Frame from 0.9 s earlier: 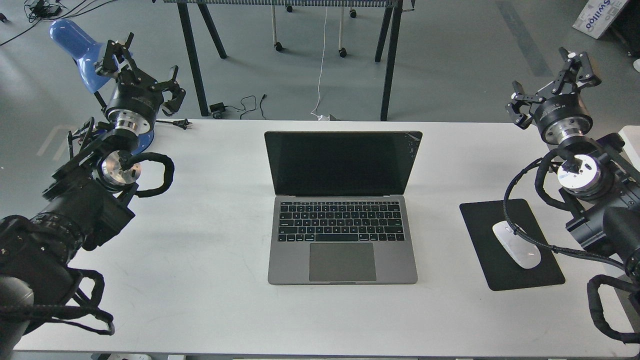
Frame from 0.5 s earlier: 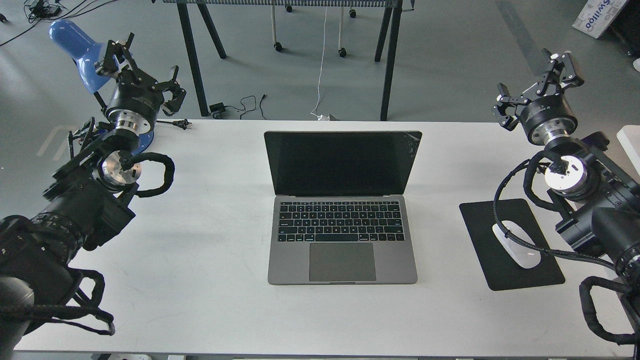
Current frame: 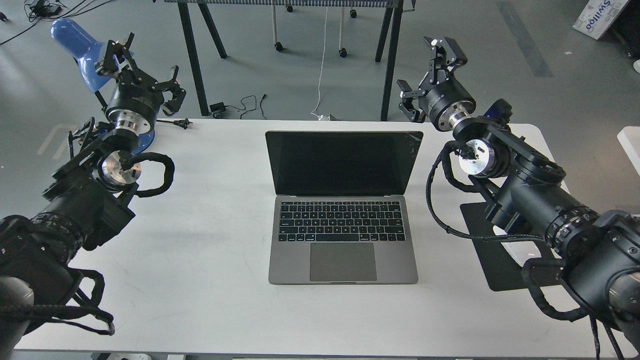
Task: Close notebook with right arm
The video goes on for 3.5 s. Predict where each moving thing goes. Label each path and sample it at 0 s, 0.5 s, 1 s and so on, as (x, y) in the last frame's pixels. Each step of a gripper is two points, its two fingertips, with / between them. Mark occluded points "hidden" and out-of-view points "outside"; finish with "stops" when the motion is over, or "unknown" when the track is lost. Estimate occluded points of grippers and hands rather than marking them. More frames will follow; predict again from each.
grey laptop: (343, 207) (343, 209) (343, 217) (343, 233) (343, 239) stops
robot's right gripper: (427, 38)/(403, 77) (403, 58)/(384, 97) (408, 74)/(388, 114) (397, 114)/(379, 153) (382, 161)/(376, 198) (384, 176)/(382, 211) (380, 184)/(380, 218) (393, 150)/(385, 186)

